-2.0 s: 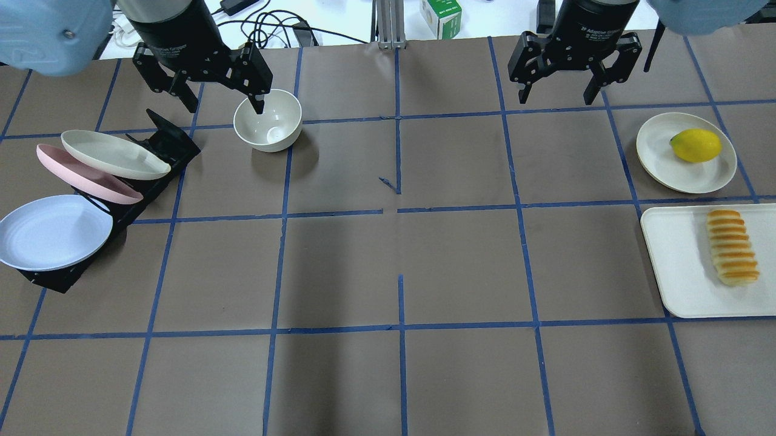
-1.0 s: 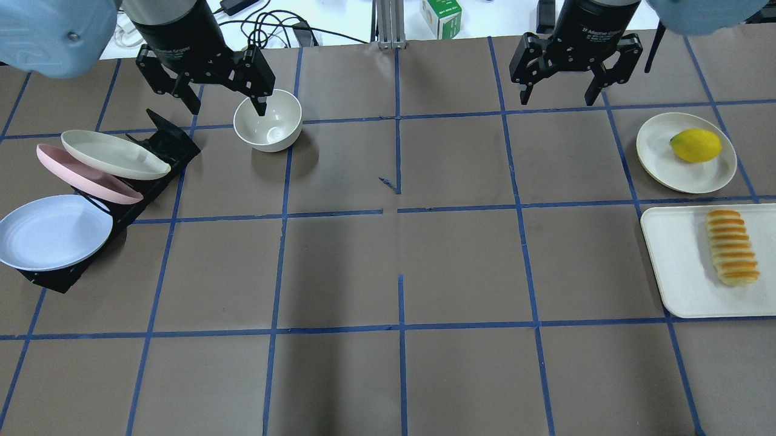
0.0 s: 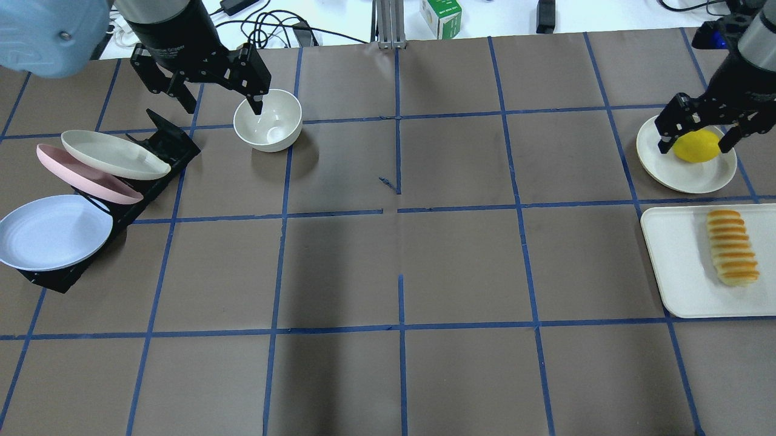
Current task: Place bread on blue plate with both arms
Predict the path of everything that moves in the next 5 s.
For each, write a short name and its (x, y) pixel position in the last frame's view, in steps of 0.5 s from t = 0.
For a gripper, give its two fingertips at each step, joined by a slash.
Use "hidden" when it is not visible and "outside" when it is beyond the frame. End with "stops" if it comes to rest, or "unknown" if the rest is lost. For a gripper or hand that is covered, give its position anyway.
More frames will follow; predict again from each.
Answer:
blue plate: (55, 233) (55, 233) (55, 233) (55, 233) (55, 233) (55, 233) (54, 233) (47, 232) (28, 230) (9, 229) (0, 213)
ridged bread loaf: (732, 246) (732, 246) (732, 246) (732, 246) (732, 246) (730, 246) (731, 241) (734, 234) (734, 229) (734, 223) (730, 215)
robot's left gripper: (193, 110)/(255, 111) (116, 108)/(182, 101) outside/(43, 126) outside/(2, 180) outside outside outside/(1, 259) outside outside outside outside
robot's right gripper: (662, 151)/(718, 150) (699, 196)/(753, 193) (712, 235)/(762, 231) (714, 248)/(761, 244) (708, 256)/(752, 253) (710, 256)/(748, 253) (726, 253)/(733, 253) (731, 245)/(737, 244) (731, 242)/(736, 241) (735, 232)/(740, 231) (729, 225)/(734, 224)

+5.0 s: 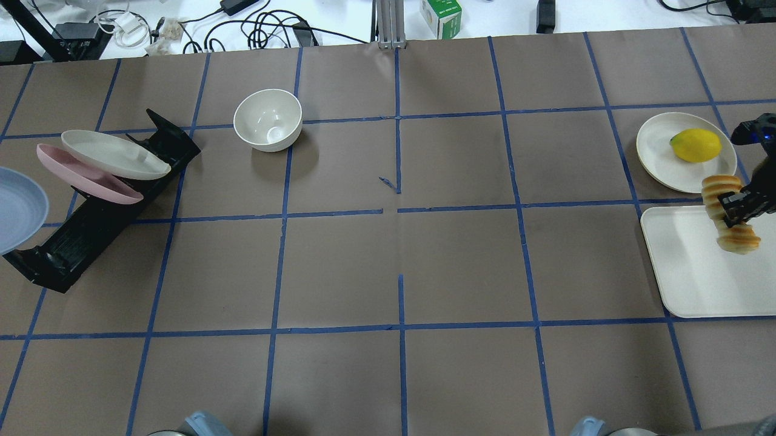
blue plate: (0, 212) (105, 163) (291, 151) (364, 178) (387, 205) (391, 207) stops
ridged bread loaf: (730, 214) (720, 207) (695, 198) (667, 188) (618, 174) (539, 181) (463, 188) (419, 206) (399, 218) stops
robot's left gripper: outside (34, 169)/(34, 169) (233, 147)/(233, 147) (321, 174)/(321, 174) (344, 197)/(344, 197) (346, 193)/(361, 194) (311, 160)/(350, 164) (268, 162)/(315, 168) (234, 160)/(286, 163) (228, 158)/(281, 162) (200, 150)/(257, 158)
robot's right gripper: (729, 224)/(734, 224) (719, 217)/(724, 216) (694, 210)/(699, 209) (663, 194)/(669, 193) (615, 184)/(620, 183) (525, 187)/(530, 187) (458, 197)/(463, 197) (401, 211)/(406, 212) (384, 222)/(404, 225) (409, 175)/(453, 184) (480, 125)/(532, 129)

